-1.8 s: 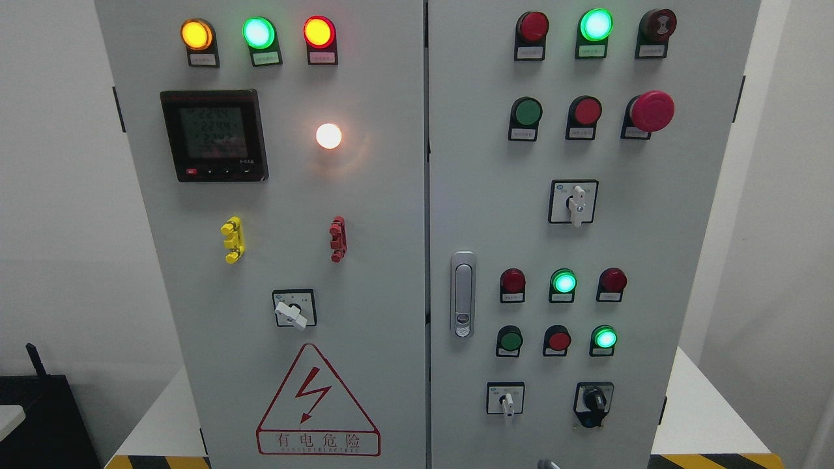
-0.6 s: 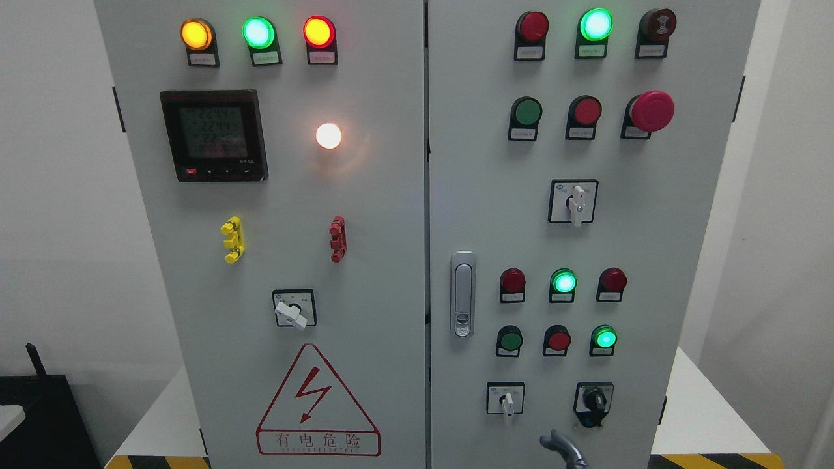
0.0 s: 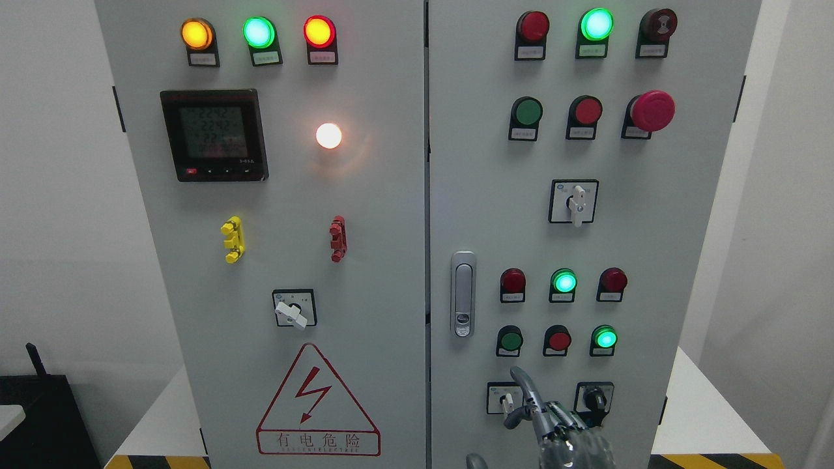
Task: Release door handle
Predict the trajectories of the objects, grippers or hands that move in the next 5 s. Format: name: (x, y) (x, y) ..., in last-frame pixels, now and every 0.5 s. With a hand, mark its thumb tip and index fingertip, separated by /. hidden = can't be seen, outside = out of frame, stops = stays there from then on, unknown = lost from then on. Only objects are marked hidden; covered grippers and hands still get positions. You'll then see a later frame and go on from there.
grey robot hand: (472, 456)/(513, 370) (448, 434)/(482, 352) (435, 417)/(465, 340) (430, 405)/(459, 331) (429, 400)/(457, 329) (432, 400)/(462, 327) (434, 401)/(463, 327) (435, 406)/(463, 329) (435, 408)/(463, 330) (436, 402)/(464, 328) (440, 397)/(465, 332)

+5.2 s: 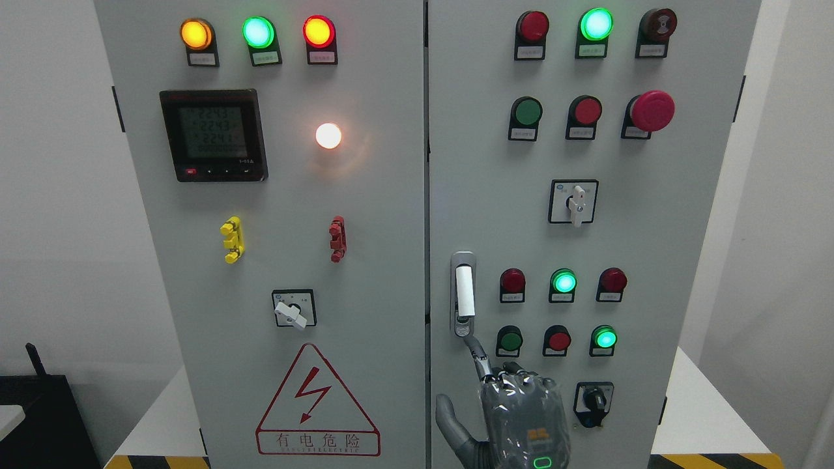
grey robot hand: (442, 396)/(465, 336) (452, 378)/(482, 361) (453, 357)/(494, 369) (452, 339)/(496, 362) (450, 327)/(495, 352) (447, 323)/(493, 347) (448, 320)/(493, 345) (449, 317)/(494, 344) stops

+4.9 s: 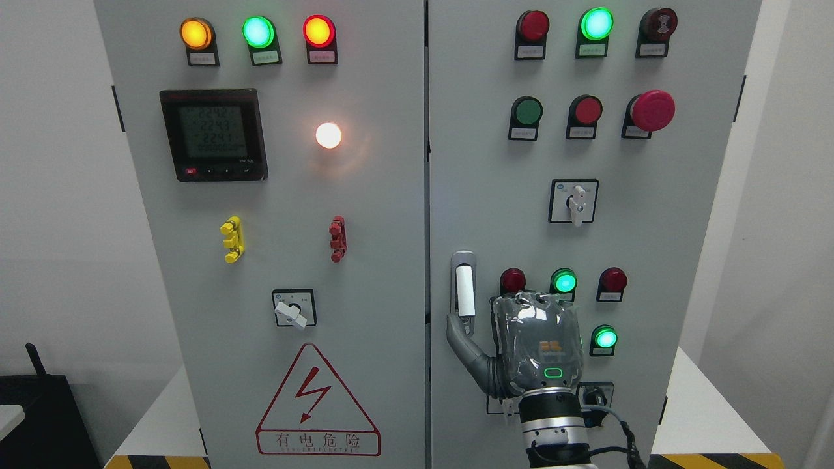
grey robot hand: (452, 314)/(496, 341) (453, 314)/(498, 341) (455, 314)/(499, 343) (456, 314)/(500, 343) (457, 313)/(503, 342) (458, 313)/(505, 341) (461, 312)/(509, 341) (466, 311)/(514, 340) (471, 309)/(519, 337) (475, 307)/(523, 336) (480, 306)/(526, 335)

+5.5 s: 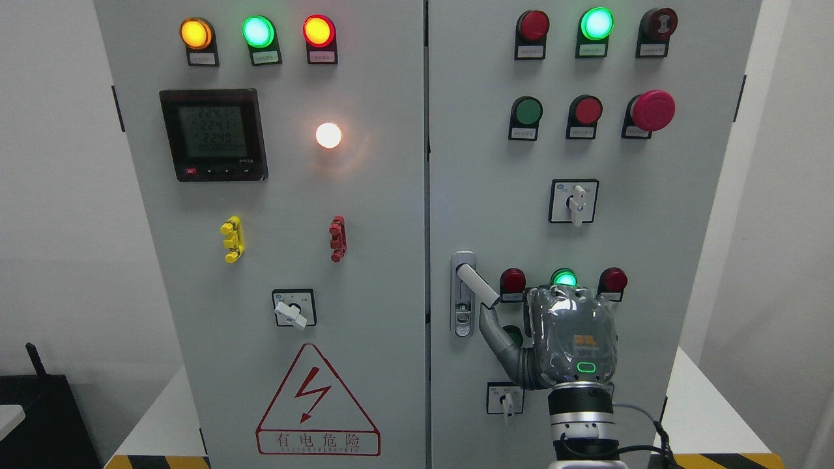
grey robot hand: (485, 305)/(529, 334) (487, 301)/(531, 332) (488, 299)/(533, 330) (490, 297)/(535, 327) (493, 293)/(537, 323) (494, 291)/(539, 319) (495, 289)/(540, 317) (496, 287)/(541, 315) (495, 298)/(539, 327) (493, 309)/(536, 339) (495, 346)/(534, 356)

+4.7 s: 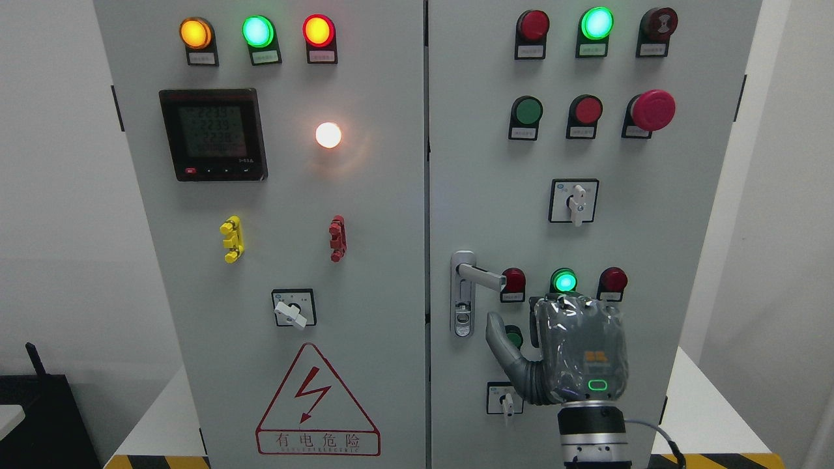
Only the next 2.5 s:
grey robot hand: (493, 314)/(536, 344) (496, 369)/(533, 365) (528, 379)/(551, 331) (535, 383)/(571, 303) (542, 383)/(585, 297) (545, 382)/(588, 296)

